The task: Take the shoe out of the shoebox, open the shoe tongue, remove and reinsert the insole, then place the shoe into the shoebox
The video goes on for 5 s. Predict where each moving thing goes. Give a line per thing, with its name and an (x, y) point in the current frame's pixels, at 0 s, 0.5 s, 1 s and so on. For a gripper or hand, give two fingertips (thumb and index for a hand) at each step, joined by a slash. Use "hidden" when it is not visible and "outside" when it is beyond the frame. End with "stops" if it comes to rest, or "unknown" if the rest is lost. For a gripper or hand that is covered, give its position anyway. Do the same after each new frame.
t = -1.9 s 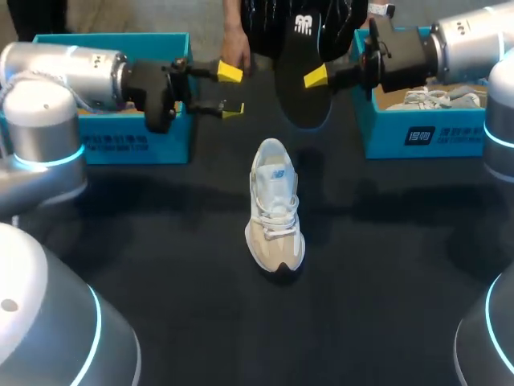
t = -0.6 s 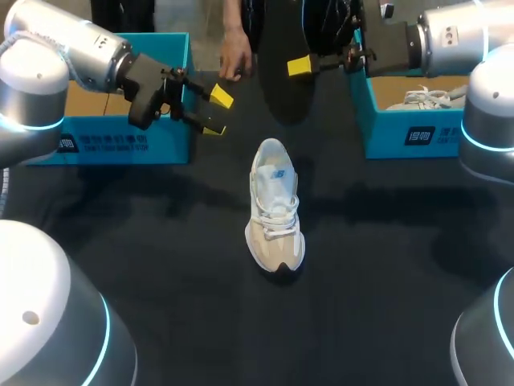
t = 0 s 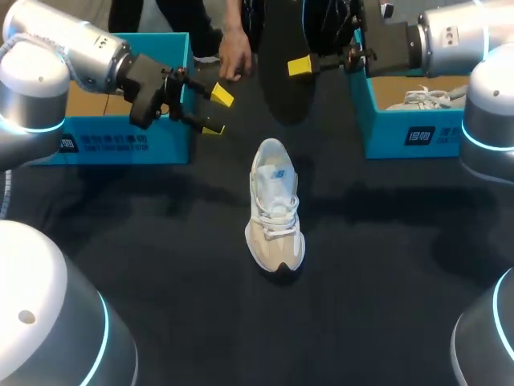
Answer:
black insole: (286, 51) (287, 47) (280, 54) (276, 60) (277, 68) (274, 83) (270, 98) (269, 110) (270, 121) (270, 132) (271, 142)
hand on the left: (248, 72)/(237, 80) (248, 72)/(237, 80) (249, 69)/(238, 78) (248, 50)/(239, 61) (236, 15)/(229, 27) (181, 11)/(175, 22) (142, 6)/(137, 12) (97, 11)/(93, 17) (63, 26)/(57, 34) (43, 43)/(35, 50) (23, 59)/(13, 66)
hand on the right: outside outside outside (355, 41)/(359, 53) (342, 37)/(348, 49) (287, 23)/(295, 34) (239, 13)/(247, 27) (182, 26)/(189, 40) (152, 40)/(159, 52) (147, 44)/(154, 57) (141, 48)/(148, 61)
robot's left gripper: (230, 104)/(222, 129) (236, 110)/(224, 135) (243, 121)/(230, 148) (241, 127)/(227, 154) (236, 127)/(222, 157) (240, 128)/(226, 158) (248, 126)/(234, 155) (248, 128)/(233, 158) (250, 129)/(235, 158) stops
robot's right gripper: (289, 70)/(289, 70) (290, 70)/(290, 70) (281, 85)/(281, 85) (279, 85)/(279, 85) (280, 99)/(280, 99) (280, 110)/(280, 110) (271, 125)/(271, 125) (270, 136)/(270, 135) (272, 148)/(272, 147) (272, 163)/(272, 163) (274, 176)/(274, 176)

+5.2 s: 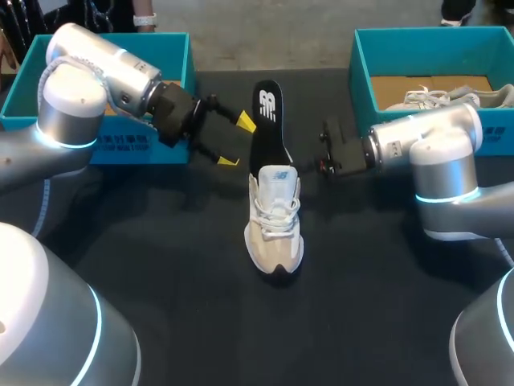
black insole: (271, 146) (271, 145) (271, 144) (271, 148) (270, 158) (271, 163) (272, 164) (270, 163) (269, 171) (271, 174) (272, 176)
hand on the right: (139, 50)/(146, 63) (139, 50)/(146, 63) (139, 50)/(146, 63) (139, 50)/(146, 63) (139, 50)/(146, 63) (139, 50)/(146, 63) (139, 50)/(146, 63) (139, 50)/(146, 63) (139, 50)/(146, 63) (146, 47)/(154, 59) (153, 43)/(162, 56)
robot's right gripper: (274, 176)/(274, 176) (271, 169)/(271, 167) (265, 155)/(265, 154) (264, 157)/(264, 157) (263, 170)/(263, 169) (265, 177)/(265, 177) (263, 168)/(263, 167) (260, 160)/(260, 160) (260, 170)/(260, 169) (261, 177)/(261, 177) (260, 166)/(260, 165)

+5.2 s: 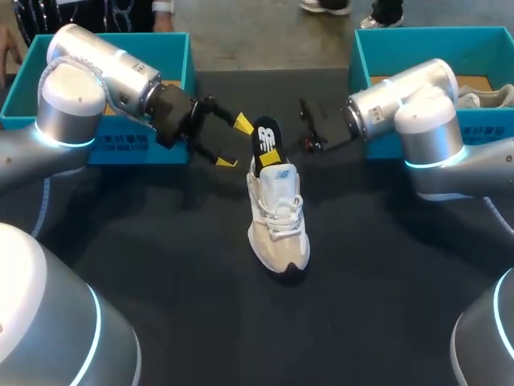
black insole: (273, 177) (273, 183) (274, 189) (276, 191) (276, 192) (275, 196) (275, 197) (275, 198) (275, 199) (276, 202) (276, 207)
hand on the left: (19, 61)/(4, 84) (46, 39)/(33, 52) (79, 18)/(70, 31) (119, 6)/(112, 18) (155, 2)/(150, 8) (166, 11)/(164, 22) (180, 12)/(178, 25) (195, 13)/(192, 28) (202, 12)/(199, 26) (208, 11)/(204, 23) (208, 12)/(205, 25)
hand on the right: (156, 42)/(165, 55) (193, 47)/(204, 63) (202, 40)/(208, 53) outside outside outside outside (300, 6)/(307, 7) (292, 5)/(298, 7) (284, 4)/(289, 7) outside
robot's right gripper: (261, 162)/(261, 162) (262, 169)/(262, 169) (263, 182)/(263, 182) (262, 171)/(261, 170) (265, 168)/(265, 168) (262, 178)/(261, 178) (262, 182)/(262, 182) (259, 170)/(258, 169) (265, 164)/(265, 163) (258, 173)/(258, 173) (260, 180)/(260, 180)

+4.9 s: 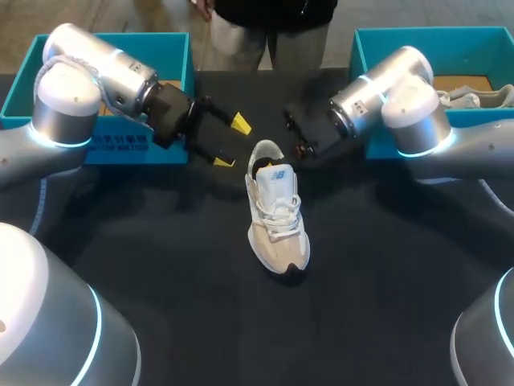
hand on the left: (212, 8)/(208, 21) (194, 29)/(194, 43) (196, 37)/(193, 50) (204, 48)/(204, 63) (213, 55)/(212, 70) (213, 55)/(212, 70) (212, 56)/(210, 72) (213, 57)/(210, 71) (215, 58)/(208, 71) stops
hand on the right: outside (331, 18)/(338, 34) (339, 35)/(351, 56) (331, 39)/(339, 48) outside outside outside outside outside outside outside
robot's left gripper: (247, 133)/(233, 162) (250, 133)/(235, 162) (250, 135)/(236, 163) (250, 134)/(236, 163) (248, 133)/(235, 162) (247, 131)/(233, 160) (246, 131)/(232, 159) (235, 121)/(220, 150) (205, 102)/(189, 132) (172, 86)/(155, 116) (153, 78)/(134, 108)
robot's right gripper: (259, 179)/(259, 179) (258, 174)/(258, 174) (255, 162)/(255, 160) (259, 138)/(259, 135) (271, 129)/(271, 129) (278, 131)/(278, 131) (280, 136)/(280, 136) (274, 139)/(274, 139) (277, 143)/(277, 143) (277, 146)/(277, 146) (277, 149)/(277, 149)

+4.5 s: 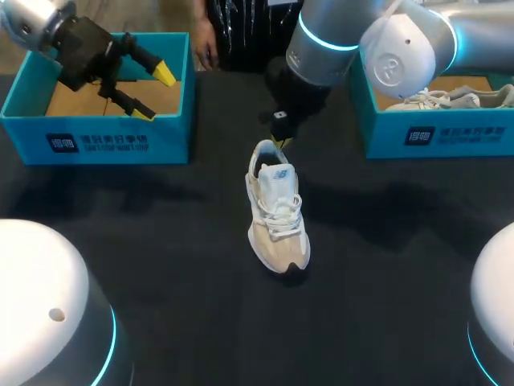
robot's left gripper: (172, 86)/(155, 116) (153, 78)/(134, 108) (135, 74)/(116, 105) stops
robot's right gripper: (277, 146)/(277, 146) (277, 149)/(277, 149) (270, 170)/(270, 170) (272, 182)/(272, 182) (273, 192)/(273, 192) (269, 181)/(269, 181) (269, 184)/(269, 184) (269, 176)/(269, 176) (263, 182)/(263, 182) (264, 172)/(264, 172) (271, 174)/(271, 174)

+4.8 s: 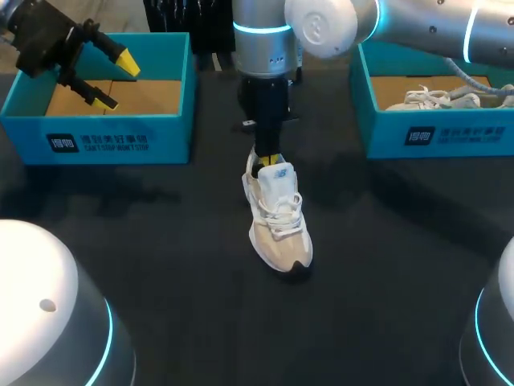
robot's right gripper: (268, 168)/(268, 168) (273, 185)/(273, 185) (258, 192)/(286, 187) (254, 195)/(293, 189) (251, 187)/(291, 180) (255, 178)/(298, 172) (251, 185)/(285, 180) (271, 194)/(277, 193) (269, 197)/(283, 194) (270, 188)/(286, 185) (269, 183)/(285, 179)

